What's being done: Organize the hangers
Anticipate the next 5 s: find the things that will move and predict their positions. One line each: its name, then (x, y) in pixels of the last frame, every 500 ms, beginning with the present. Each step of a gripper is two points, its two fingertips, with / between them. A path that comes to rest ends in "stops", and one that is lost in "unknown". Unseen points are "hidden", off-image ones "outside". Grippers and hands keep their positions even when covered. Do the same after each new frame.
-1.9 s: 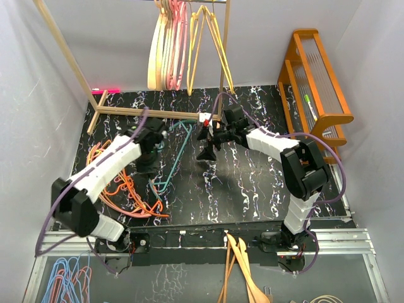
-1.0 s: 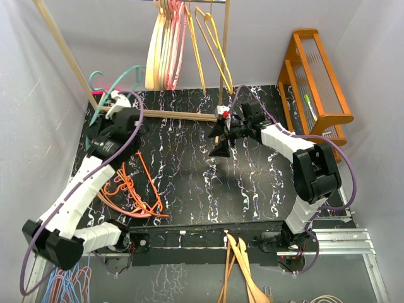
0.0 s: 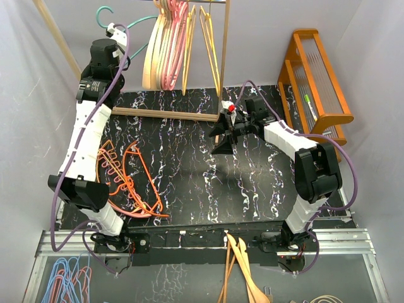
teal plastic hanger: (126, 44) (129, 69) (133, 94) (125, 84) (117, 73) (110, 67) (102, 63) (102, 67) (102, 70) (85, 69) (68, 70)
cream hanger: (151, 45) (160, 46) (169, 47) (170, 47) (172, 47) (162, 45) (152, 43) (151, 43) (153, 43) (138, 39) (117, 36)
left gripper: (101, 63)/(105, 61) (105, 86)/(109, 83) (109, 108)/(112, 106) (93, 98)/(97, 101) (77, 87)/(81, 96) (68, 81)/(72, 90) (58, 76)/(63, 86) (58, 81)/(62, 90) (57, 85)/(62, 93) (38, 91)/(44, 100) (21, 98)/(27, 106)
right gripper: (211, 153)/(209, 136) (207, 150)/(208, 132) (203, 146)/(207, 128) (202, 147)/(205, 128) (201, 147)/(203, 128) (201, 148)/(203, 128) (201, 148)/(203, 129) (201, 149)/(203, 130) (201, 150)/(203, 131) stops

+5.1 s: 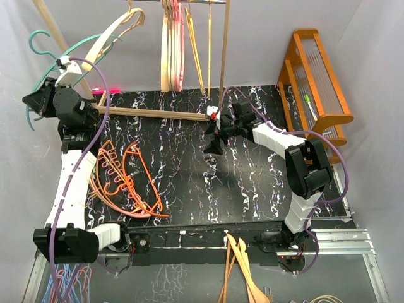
teal plastic hanger: (68, 71) (73, 72) (82, 73) (96, 73) (108, 73) (109, 73) (110, 72) (110, 72) (110, 70) (110, 68) (110, 63)
cream hanger: (115, 37) (116, 37) (120, 37) (132, 39) (142, 40) (141, 40) (141, 40) (141, 40) (142, 39) (136, 28) (140, 27)
left gripper: (23, 99)/(28, 107) (31, 98)/(36, 106) (40, 100)/(45, 107) (54, 108)/(58, 114) (66, 115)/(68, 119) (67, 114)/(69, 118) (68, 113)/(71, 117) (69, 113)/(71, 116) (69, 111)/(71, 115) (68, 101)/(70, 106) (65, 84)/(68, 90)
right gripper: (203, 152)/(205, 133) (203, 152)/(205, 133) (204, 153)/(205, 134) (204, 154)/(206, 135) (206, 152)/(208, 135) (208, 156)/(203, 128) (195, 163)/(185, 116) (142, 141)/(149, 95) (126, 84)/(127, 68) (150, 59)/(153, 47) (156, 56)/(160, 43)

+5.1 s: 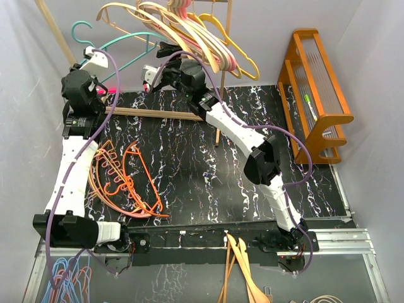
teal plastic hanger: (110, 62) (113, 84) (136, 112) (147, 122) (164, 132) (199, 141) (206, 140) (207, 138) (205, 136) (158, 123) (115, 92)
cream hanger: (140, 27) (145, 25) (151, 31) (145, 37) (151, 34) (150, 36) (149, 37) (148, 38) (141, 39) stops
left gripper: (64, 82)/(68, 88) (71, 108)/(75, 116) (100, 129)/(103, 135) (113, 132)/(116, 138) (123, 140)/(127, 145) (160, 135)/(156, 124) (174, 145)/(169, 134) (183, 159)/(178, 150) (181, 158)/(180, 155) (144, 158)/(140, 158) (117, 134)/(114, 134)
right gripper: (157, 56)/(160, 43) (169, 84)/(172, 49) (175, 110)/(178, 86) (175, 121)/(176, 104) (187, 124)/(189, 116) (219, 130)/(221, 126) (226, 130)/(228, 126) (226, 128)/(228, 124) (226, 137)/(224, 117) (230, 129)/(229, 107) (234, 132)/(232, 110)

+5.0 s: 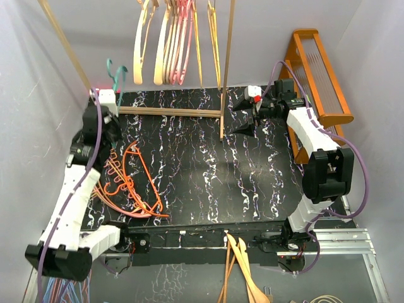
teal plastic hanger: (115, 92) (103, 49) (114, 32) (117, 30) (118, 29) (115, 31) stops
left gripper: (117, 134)/(114, 134) (100, 94)/(96, 94) (105, 74)/(100, 74) (109, 67)/(104, 67) (113, 63)/(104, 63) (118, 63)/(100, 64) (120, 110)/(106, 117) (121, 158)/(113, 171) (105, 151)/(100, 169) (92, 146)/(90, 165) (93, 146)/(90, 165)
right gripper: (234, 132)/(232, 110) (234, 141)/(233, 119) (235, 144)/(234, 122) (236, 141)/(237, 120) (237, 138)/(240, 118) (237, 135)/(240, 116) (204, 145)/(206, 128) (170, 155)/(171, 140) (147, 168)/(144, 153) (138, 185)/(131, 171) (138, 189)/(132, 181)

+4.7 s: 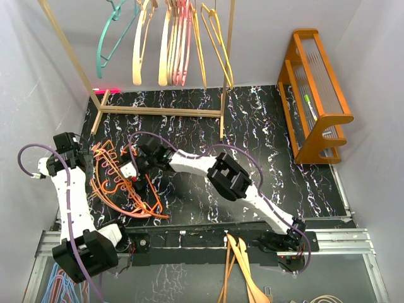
bright orange plastic hanger: (136, 184) (133, 191) (145, 183) (172, 162) (180, 155) (180, 153) (182, 151) (184, 148) (181, 143) (180, 142) (175, 148)
light orange wavy hanger: (114, 180) (113, 180) (127, 174) (156, 164) (165, 162) (165, 162) (166, 161) (165, 160) (164, 160) (159, 162) (152, 174)
pink wavy hanger: (114, 184) (112, 184) (130, 173) (165, 153) (177, 147) (177, 147) (177, 145) (175, 142) (177, 133) (173, 135) (163, 146)
yellow wavy hanger: (112, 182) (111, 181) (129, 171) (164, 152) (175, 146) (175, 146) (175, 144) (172, 142) (176, 139) (173, 140) (163, 149)
left gripper: (92, 146)/(90, 165) (93, 146)/(90, 165) (109, 147)/(104, 165) (139, 149)/(128, 167) (156, 152)/(146, 165) (161, 156)/(154, 165) (161, 158)/(158, 161) (156, 156)/(155, 159) (153, 153)/(151, 156) (152, 157)/(150, 160) (153, 166)/(151, 169)
right gripper: (139, 189)/(131, 177) (137, 189)/(133, 184) (151, 178)/(149, 175) (180, 156)/(179, 153) (188, 150)/(188, 147) (187, 149)/(187, 146) (186, 145)/(187, 137) (181, 132)/(184, 111) (192, 122)/(199, 97) (199, 130)/(204, 113) (203, 140)/(203, 123)

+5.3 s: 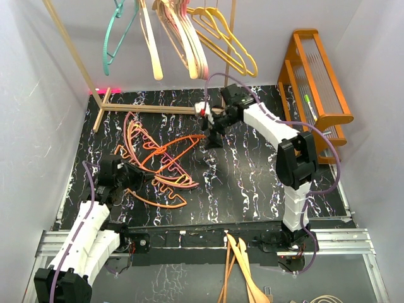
bright orange plastic hanger: (170, 153) (168, 151) (166, 151) (164, 150) (160, 152) (157, 160) (163, 160) (176, 153) (181, 148) (184, 140) (184, 137)
pink wavy hanger: (155, 156) (153, 156) (152, 155) (150, 154) (149, 154) (152, 158) (160, 156) (176, 150) (178, 149) (182, 143) (184, 142)
yellow wavy hanger: (155, 158) (154, 158) (153, 157) (152, 157) (151, 159) (154, 161) (162, 157) (178, 150) (180, 149) (183, 143) (184, 140)
left gripper: (153, 174)/(151, 177) (154, 170)/(152, 173) (153, 169)/(151, 172) (152, 168)/(150, 172) (149, 171)/(147, 174) (147, 181)/(146, 184) (150, 181)/(148, 184) (158, 171)/(156, 174) (164, 161)/(162, 165) (164, 147)/(162, 151) (164, 139)/(161, 142)
right gripper: (206, 148)/(202, 129) (193, 180)/(186, 164) (179, 174)/(169, 158) (177, 178)/(167, 167) (179, 168)/(176, 164) (187, 165)/(185, 161) (196, 160)/(195, 156) (211, 152)/(210, 144) (217, 149)/(214, 131) (214, 144)/(212, 130) (210, 153)/(208, 137)

